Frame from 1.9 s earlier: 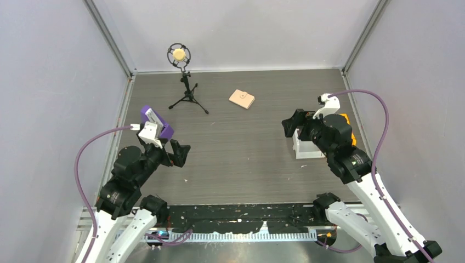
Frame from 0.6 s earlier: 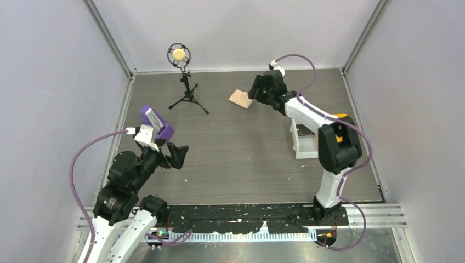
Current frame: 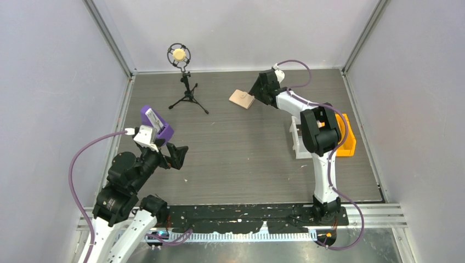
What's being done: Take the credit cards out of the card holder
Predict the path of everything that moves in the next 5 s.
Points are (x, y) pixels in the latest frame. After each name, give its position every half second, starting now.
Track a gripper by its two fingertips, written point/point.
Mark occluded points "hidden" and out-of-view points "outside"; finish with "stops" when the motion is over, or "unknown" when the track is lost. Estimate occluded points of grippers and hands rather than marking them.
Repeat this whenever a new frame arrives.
tan card holder: (242, 99) (240, 99) (241, 113) (241, 147) (244, 166) (247, 170) (247, 170) (247, 170) (242, 167) (238, 164) (235, 167)
robot's left gripper: (165, 139)/(187, 146) (165, 139)/(187, 146) (165, 139)/(187, 145) (169, 140)/(191, 146) (180, 151)/(199, 155) (176, 151)/(195, 157) (173, 152)/(193, 157) (173, 152)/(193, 157) (173, 152)/(193, 157) (185, 155)/(202, 157) (211, 155)/(224, 156)
robot's right gripper: (250, 93)/(260, 98) (249, 94)/(254, 98) (252, 107)/(253, 107) (250, 137)/(251, 137) (259, 161)/(265, 161) (248, 163)/(255, 159) (242, 170)/(250, 165) (248, 168)/(249, 168) (245, 166)/(245, 166) (242, 163)/(242, 163) (237, 167)/(237, 167)

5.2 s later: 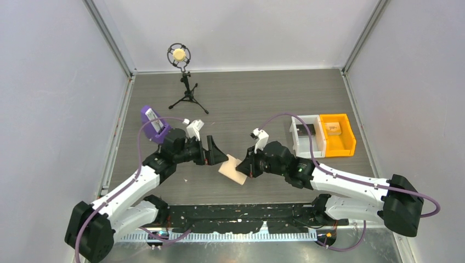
tan card holder: (234, 169) (234, 170) (232, 169) (229, 172) (226, 174) (223, 175) (225, 173) (233, 168) (248, 162) (247, 164) (246, 165)
robot's left gripper: (215, 157)/(228, 157) (224, 160)/(224, 160) (223, 162)/(223, 162) (222, 163)/(223, 163) (222, 165)/(222, 165) (211, 162)/(217, 162) (202, 173)/(209, 172) (206, 174)/(213, 173) (209, 166)/(217, 164) (207, 166)/(217, 164) (214, 162)/(226, 159)
robot's right gripper: (237, 168)/(237, 168) (235, 168)/(236, 168) (240, 158)/(241, 158) (240, 158)/(244, 156) (232, 171)/(240, 164) (229, 174)/(235, 168) (230, 173)/(232, 171) (240, 163)/(241, 163) (251, 166)/(253, 166) (236, 170)/(242, 168) (229, 172)/(236, 169)

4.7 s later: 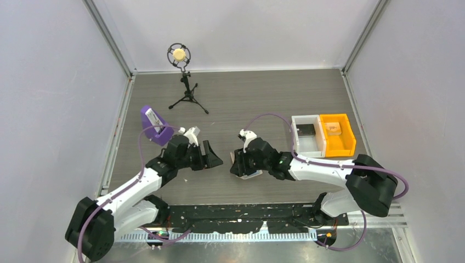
robot's left gripper: (210, 164)/(222, 161) (217, 162)/(228, 159) (223, 164)/(227, 163) (220, 165)/(227, 164) (225, 155)/(235, 153) (230, 161)/(237, 159) (231, 163)/(231, 163) (227, 167)/(228, 167) stops
robot's right gripper: (231, 171)/(238, 168) (229, 173)/(235, 170) (231, 173)/(240, 168) (241, 166)/(251, 163) (233, 174)/(241, 170) (232, 175)/(240, 170) (241, 170)/(250, 167) (247, 174)/(257, 172) stops

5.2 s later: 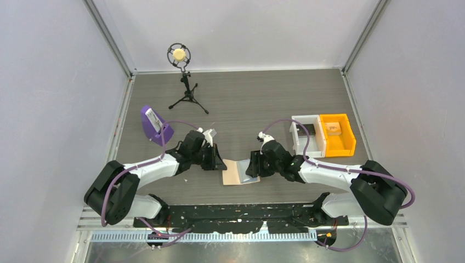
robot's right gripper: (246, 173)/(255, 172) (248, 173)/(253, 172) (243, 170)/(249, 169) (238, 171)/(242, 169) (235, 172)/(237, 172) (233, 174)/(236, 173) (232, 175)/(237, 173) (232, 173)/(238, 171) (231, 174)/(240, 171) stops

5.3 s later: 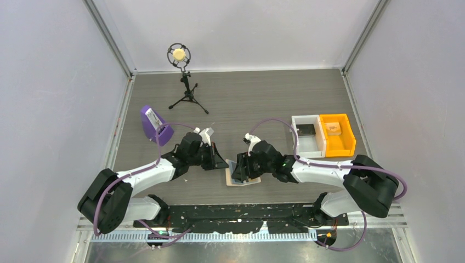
black credit card: hidden hidden hidden hidden (237, 174) (237, 174) (238, 174) (239, 174) (241, 173) (246, 167) (247, 161)
robot's left gripper: (227, 165)/(228, 165) (227, 165)/(228, 165) (227, 166)/(227, 166) (223, 168)/(225, 168) (221, 165)/(225, 164) (231, 168)/(232, 167) (231, 172)/(231, 172) (231, 172)/(232, 172) (231, 172)/(232, 172) (229, 173)/(232, 172) (226, 153)/(236, 151)
robot's right gripper: (232, 177)/(242, 173) (232, 178)/(242, 174) (234, 177)/(244, 174) (235, 177)/(244, 175) (235, 174)/(244, 171) (242, 172)/(247, 171) (240, 173)/(245, 173) (243, 173)/(244, 173) (246, 170)/(246, 170) (251, 169)/(251, 169) (253, 157)/(253, 157)

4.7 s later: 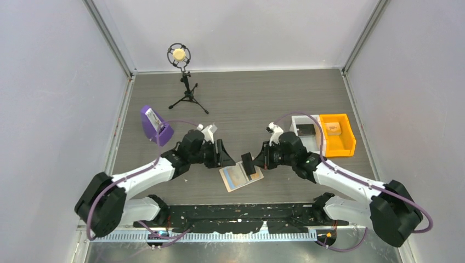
black credit card: (248, 163) (246, 159) (242, 156) (240, 158) (241, 158) (241, 160) (240, 166) (241, 173) (241, 177) stops
robot's left gripper: (228, 164)/(235, 163) (225, 154)/(236, 150) (227, 154)/(237, 147) (232, 156)/(238, 151) (237, 151)/(238, 151) (235, 152)/(235, 152) (236, 158)/(236, 158) (237, 164)/(237, 164) (237, 167)/(238, 167) stops
robot's right gripper: (253, 163)/(253, 162) (250, 158)/(250, 157) (248, 160)/(248, 160) (245, 162)/(245, 161) (242, 170)/(247, 161) (246, 155)/(252, 151) (246, 160)/(250, 155) (243, 170)/(244, 165) (242, 170)/(243, 169) (241, 174)/(241, 172) (240, 173)/(240, 172)

